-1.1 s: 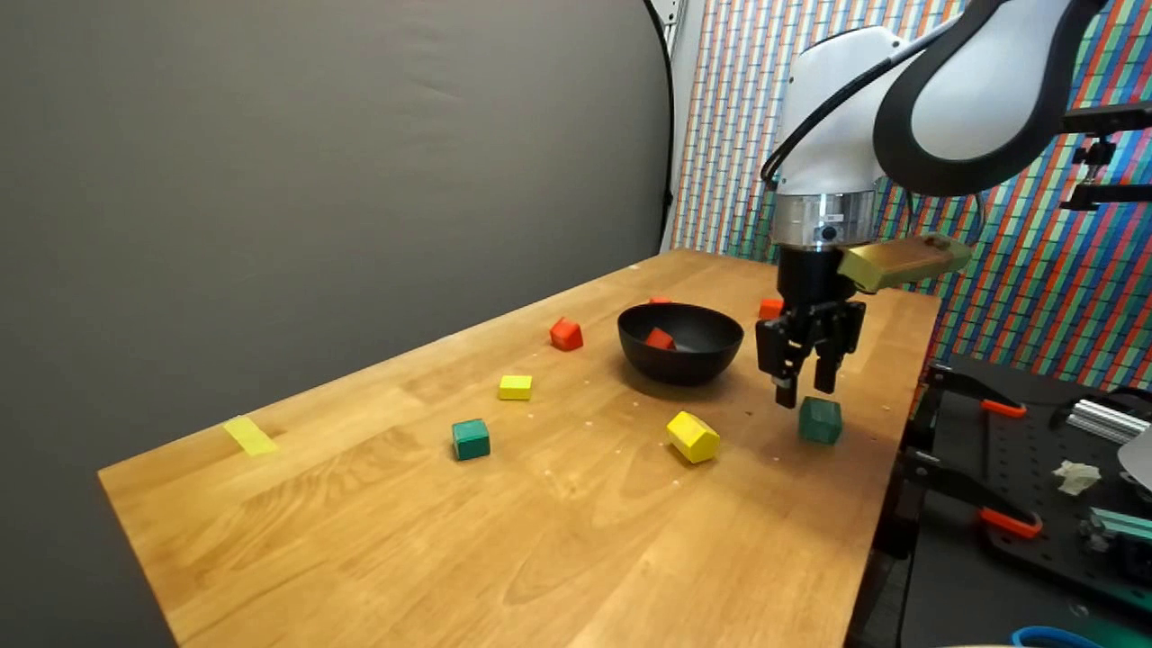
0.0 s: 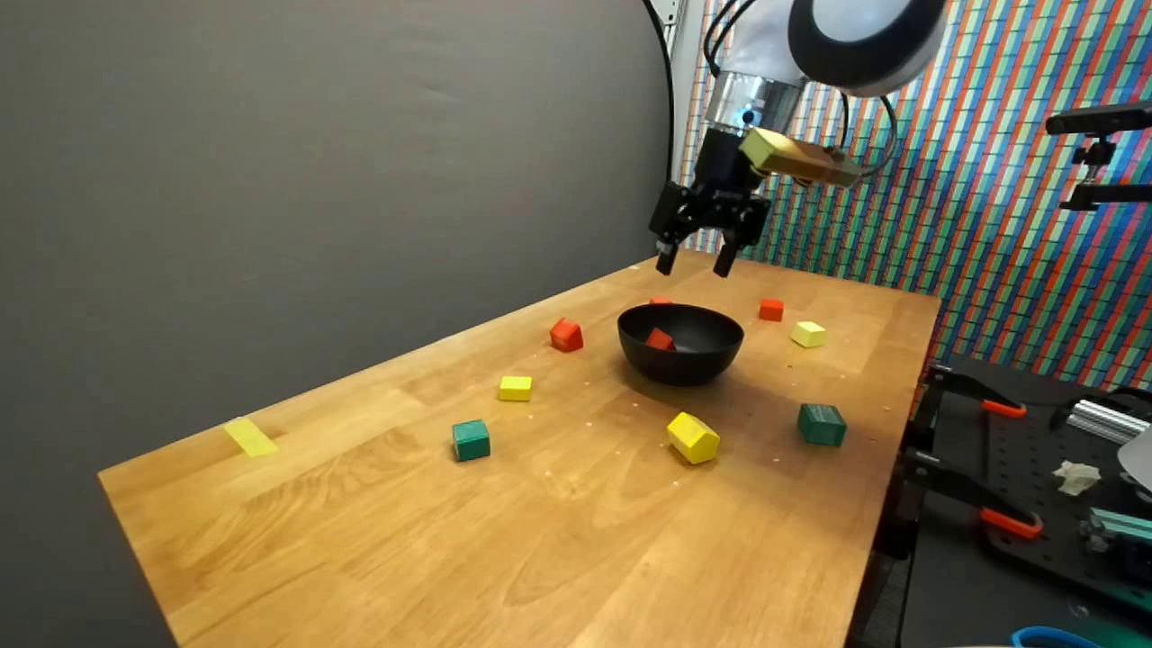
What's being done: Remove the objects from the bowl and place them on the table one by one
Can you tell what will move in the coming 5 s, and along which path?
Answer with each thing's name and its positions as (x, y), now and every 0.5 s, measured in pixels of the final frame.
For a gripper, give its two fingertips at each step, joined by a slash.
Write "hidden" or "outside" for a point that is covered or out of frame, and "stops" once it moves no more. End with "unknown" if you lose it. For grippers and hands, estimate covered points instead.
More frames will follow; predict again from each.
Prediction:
small yellow block: hidden hidden hidden hidden hidden hidden (662, 335) (623, 355) (570, 382) (607, 370) (614, 367)
gripper: (717, 275)/(665, 273) (711, 278)/(658, 278) (719, 295)/(671, 297) (712, 322)/(667, 329) (702, 361)/(660, 372) (693, 378)/(670, 384) (676, 361)/(658, 365) (627, 247)/(609, 246) (563, 284)/(545, 285) (555, 313)/(518, 327) (609, 257)/(567, 270)

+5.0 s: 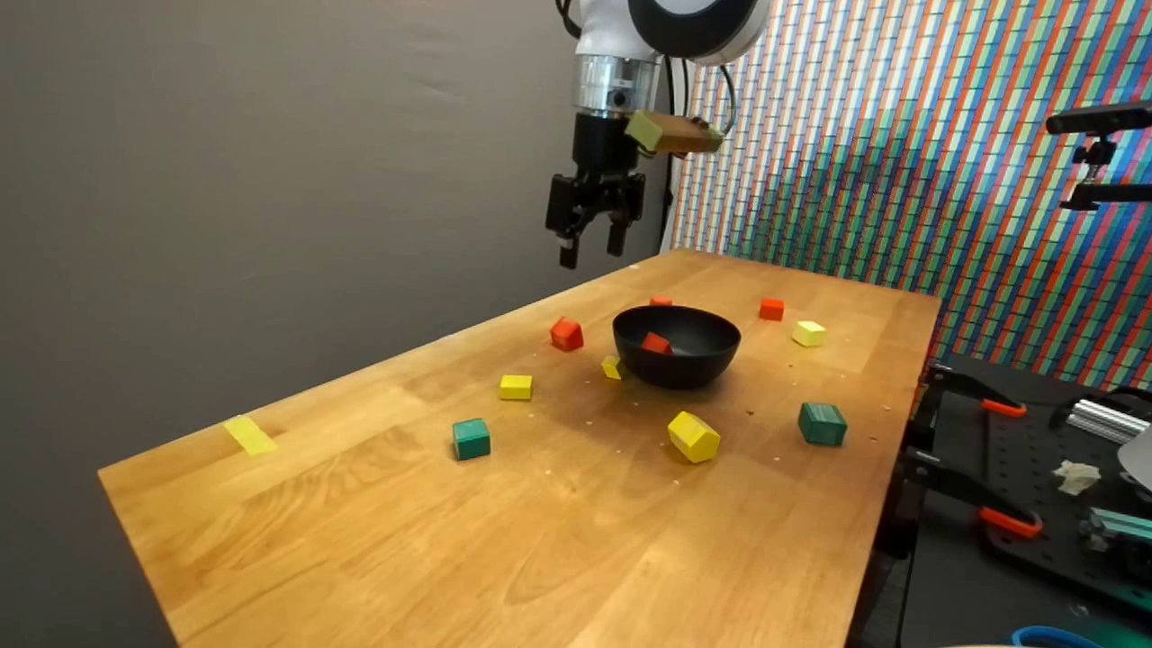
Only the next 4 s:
red block: (655, 346) (655, 346) (655, 346) (657, 346) (661, 345) (658, 329) (648, 279) (642, 317) (641, 427)
gripper: (609, 257)/(567, 270) (702, 282)/(662, 294) (713, 318)/(673, 330) (685, 340)/(647, 354) (671, 358)/(643, 371) (660, 345)/(639, 352) (653, 265)/(632, 269) (638, 325)/(622, 336) (657, 407)/(638, 435)

